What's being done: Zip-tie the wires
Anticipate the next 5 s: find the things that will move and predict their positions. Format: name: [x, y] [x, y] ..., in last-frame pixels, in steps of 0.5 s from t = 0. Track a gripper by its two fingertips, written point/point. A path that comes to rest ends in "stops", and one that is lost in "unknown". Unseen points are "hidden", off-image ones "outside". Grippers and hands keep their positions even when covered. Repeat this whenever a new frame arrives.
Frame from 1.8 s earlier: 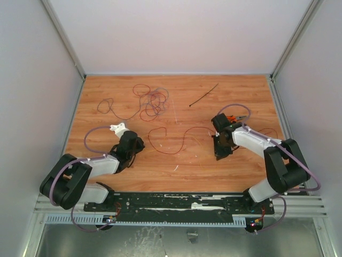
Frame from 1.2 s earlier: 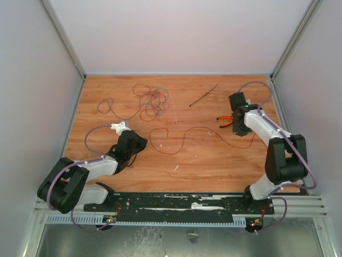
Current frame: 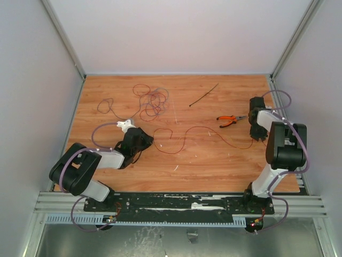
yellow wire: [205, 141] [205, 136] stops
pink wire: [155, 102] [155, 102] [155, 102] [155, 102] [155, 102] [155, 102] [155, 102] [155, 81] [159, 61] [167, 62] [161, 86]
left gripper: [153, 139]/[153, 140] [145, 129]/[153, 139] [128, 116]/[144, 127] [110, 106]/[131, 114] [104, 107]/[127, 113] [106, 108]/[129, 115] [106, 108]/[129, 115] [108, 108]/[131, 115] [110, 102]/[134, 110] [119, 87]/[142, 95] [142, 79]/[150, 83]
right gripper: [258, 141]/[263, 140] [253, 132]/[265, 134] [242, 119]/[255, 121] [200, 103]/[211, 103] [155, 94]/[166, 94] [147, 100]/[156, 100] [145, 100]/[148, 101] [147, 68]/[148, 69] [153, 39]/[154, 40] [162, 44]/[163, 45] [158, 73]/[159, 75]

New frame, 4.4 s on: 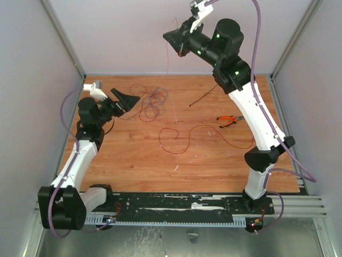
pink wire: [168, 55] [162, 79] [158, 99] [157, 99] [156, 82] [156, 57] [152, 53] [143, 50] [141, 54] [138, 55] [135, 54]
purple wire: [130, 108] [130, 108] [130, 108] [130, 108] [130, 108] [130, 108] [130, 108] [130, 108] [130, 108] [132, 107] [136, 105]
left gripper: [113, 89]/[140, 98] [135, 81]/[148, 86] [154, 75]/[155, 77] [158, 77]/[159, 79] [158, 60]/[159, 62] [155, 32]/[157, 34] [148, 21]/[150, 24] [136, 11]/[137, 13] [126, 9]/[128, 11] [113, 16]/[114, 18] [95, 31]/[97, 33]
right gripper: [163, 35]/[164, 37] [159, 65]/[160, 66] [156, 89]/[157, 90] [155, 91]/[156, 93] [162, 98]/[169, 104] [172, 106]/[186, 119] [166, 105]/[175, 116] [154, 93]/[161, 102] [152, 90]/[156, 94] [154, 67]/[155, 69] [161, 38]/[163, 39]

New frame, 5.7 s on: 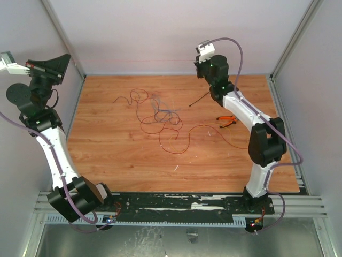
pink wire: [136, 61] [171, 78] [213, 100] [218, 117] [213, 129] [209, 135] [208, 137] stops
left gripper: [69, 54]/[71, 56] [113, 69]/[114, 70] [170, 85]/[171, 87] [182, 99]/[182, 101] [175, 121]/[175, 122] [168, 130]/[168, 132] [166, 133]/[166, 136] [150, 127]/[157, 131] [127, 117]/[143, 122] [110, 109]/[133, 116] [112, 112]/[135, 120]
right gripper: [196, 63]/[198, 64] [224, 85]/[225, 86] [255, 115]/[257, 116] [254, 129]/[255, 130] [249, 132]/[251, 133] [244, 133]/[247, 135] [242, 135]/[248, 137] [224, 128]/[233, 129] [199, 115]/[209, 116] [174, 105]/[185, 104] [162, 106]/[167, 106]

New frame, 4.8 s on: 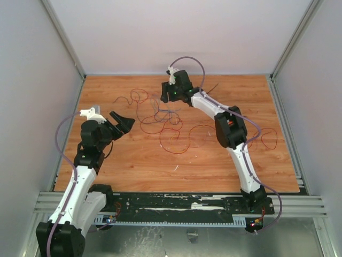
blue wire: [164, 110] [162, 95] [159, 66] [169, 43] [163, 45] [159, 57] [155, 63] [148, 63] [143, 60] [145, 59] [149, 63]
purple wire: [149, 107] [146, 104] [142, 99] [151, 99] [155, 100] stops
curly red wire: [154, 113] [153, 109] [151, 101] [156, 99] [165, 105] stops
left gripper: [112, 112]/[135, 120] [112, 109]/[136, 118] [114, 104]/[137, 114] [115, 83]/[141, 91] [133, 56]/[140, 57] [136, 41]/[143, 43] [146, 40]/[148, 43] [144, 33]/[145, 36] [141, 29]/[142, 32] [139, 29]/[141, 32] [138, 41]/[139, 44]
right gripper: [162, 102]/[172, 102] [160, 87]/[164, 88] [158, 51]/[159, 53] [164, 15]/[165, 16] [160, 22]/[162, 24] [153, 37]/[155, 39] [156, 48]/[155, 52] [165, 67]/[158, 78] [166, 94]/[155, 112] [151, 103]/[143, 121] [166, 101]/[161, 113]

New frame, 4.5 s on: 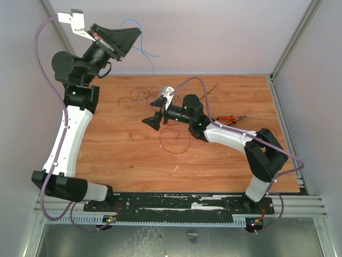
blue wire: [145, 59] [149, 63] [153, 67] [166, 81] [184, 104] [199, 124] [201, 129] [200, 134] stops
left gripper: [139, 29]/[141, 32] [138, 41]/[139, 44] [136, 53]/[138, 56] [145, 77]/[147, 79] [158, 105]/[158, 107] [169, 128]/[169, 130] [171, 132]/[171, 134] [170, 138]/[170, 140] [166, 138]/[168, 142] [164, 128]/[169, 138] [145, 111]/[158, 123]
right gripper: [151, 103]/[142, 121] [165, 102]/[161, 113] [180, 100]/[179, 106] [198, 103]/[200, 105] [221, 117]/[223, 118] [242, 129]/[244, 129] [249, 133]/[251, 133] [245, 140]/[246, 139] [241, 141]/[249, 138] [237, 137]/[251, 132] [219, 123]/[233, 120]

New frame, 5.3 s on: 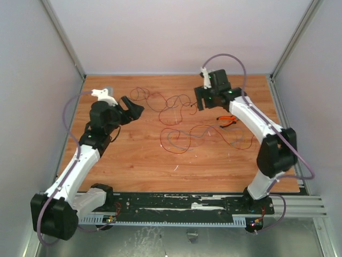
purple wire: [155, 100] [155, 100] [155, 100] [155, 98] [171, 53] [178, 60] [171, 73] [169, 76] [162, 70] [159, 65] [158, 62]
curly red wire: [165, 105] [165, 105] [165, 105] [165, 105] [170, 97] [176, 101] [176, 101] [176, 101] [176, 101] [173, 104] [171, 105]
left gripper: [123, 97]/[144, 109] [118, 101]/[139, 113] [118, 102]/[140, 114] [118, 102]/[140, 114] [118, 92]/[141, 104] [142, 68]/[145, 70] [142, 50]/[146, 53] [151, 53]/[153, 57] [150, 37]/[152, 39] [149, 29]/[150, 32] [148, 25]/[149, 28]
right gripper: [200, 110]/[212, 108] [176, 100]/[186, 98] [177, 101]/[183, 100] [179, 95]/[181, 95] [182, 22]/[183, 24] [176, 27]/[177, 28] [170, 43]/[171, 45] [165, 50]/[166, 51] [176, 60]/[170, 68] [173, 87]/[172, 101] [170, 105]/[173, 122]

